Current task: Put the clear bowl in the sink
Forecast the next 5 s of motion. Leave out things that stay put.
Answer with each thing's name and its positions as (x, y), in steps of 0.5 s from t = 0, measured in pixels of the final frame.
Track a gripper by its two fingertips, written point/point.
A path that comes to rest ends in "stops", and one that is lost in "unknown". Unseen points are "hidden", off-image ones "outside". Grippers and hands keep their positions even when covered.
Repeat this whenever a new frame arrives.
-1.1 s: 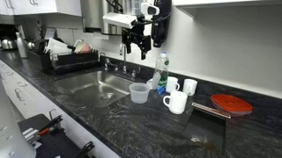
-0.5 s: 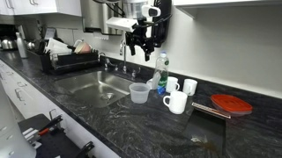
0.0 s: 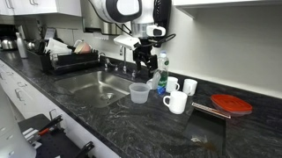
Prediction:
clear plastic bowl: (139, 93) (139, 93) (139, 93) (139, 93) (141, 92) (142, 91) (121, 90) (97, 92) (102, 97) (107, 100) (106, 101)
gripper: (151, 76)/(140, 70) (149, 92)/(138, 85) (149, 94)/(139, 87) (153, 96)/(145, 90) (149, 95)/(147, 94) (149, 91)/(149, 90) (127, 89)/(126, 89) (104, 91)/(104, 91) (106, 98)/(105, 97) (116, 101)/(116, 101) (115, 101)/(115, 101)

